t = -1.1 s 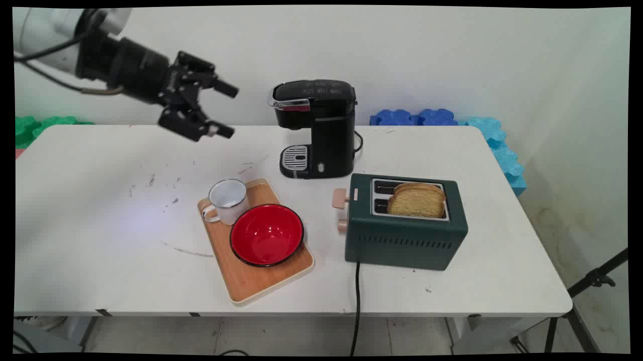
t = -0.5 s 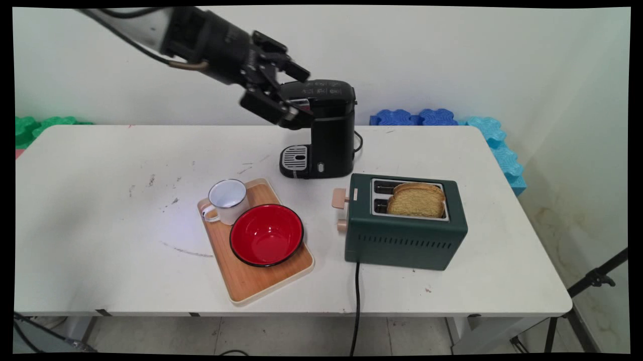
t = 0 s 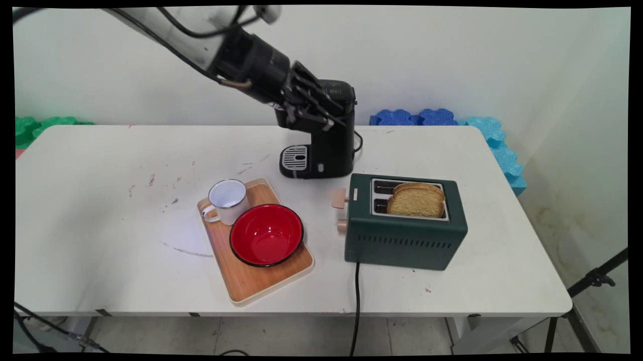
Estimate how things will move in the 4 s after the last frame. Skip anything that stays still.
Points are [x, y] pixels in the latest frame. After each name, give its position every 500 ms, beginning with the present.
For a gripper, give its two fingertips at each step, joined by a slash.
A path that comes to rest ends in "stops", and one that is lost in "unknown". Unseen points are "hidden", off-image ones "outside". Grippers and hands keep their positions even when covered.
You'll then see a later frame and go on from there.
beige toaster lever: [340, 199] [340, 199] [340, 199] [340, 199] [340, 201] [340, 206] [340, 209] [341, 213] [341, 216]
slice of toast: [416, 204] [416, 204] [416, 204] [416, 204] [416, 205] [416, 208] [415, 211] [415, 214] [415, 217]
slice of toast: [418, 194] [418, 194] [418, 194] [418, 194] [418, 195] [417, 200] [416, 203] [416, 206] [415, 210]
black robot gripper: [344, 111]/[343, 124] [344, 148]/[341, 151] [340, 179]/[336, 183] [340, 189]/[335, 193] [343, 194]/[338, 198] [344, 198]/[339, 201] [343, 201]/[339, 204] [343, 203]/[338, 207] [343, 206]/[338, 210]

